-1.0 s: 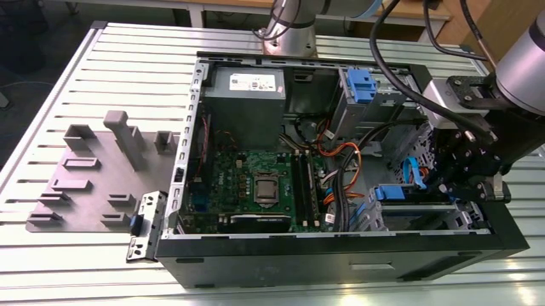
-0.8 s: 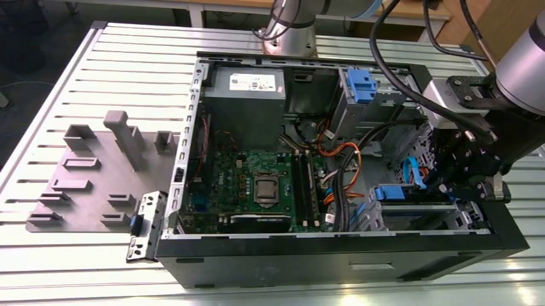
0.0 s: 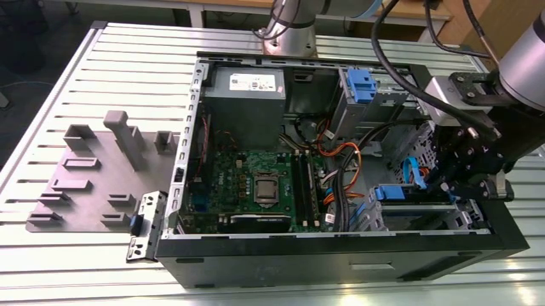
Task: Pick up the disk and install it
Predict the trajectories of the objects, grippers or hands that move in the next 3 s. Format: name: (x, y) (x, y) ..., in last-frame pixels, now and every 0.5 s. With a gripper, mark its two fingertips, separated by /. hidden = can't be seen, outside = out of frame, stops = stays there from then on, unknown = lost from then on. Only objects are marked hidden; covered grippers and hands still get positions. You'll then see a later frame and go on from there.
robot gripper: (421, 188)/(426, 196) (429, 176)/(435, 188) (433, 171)/(439, 184) stops

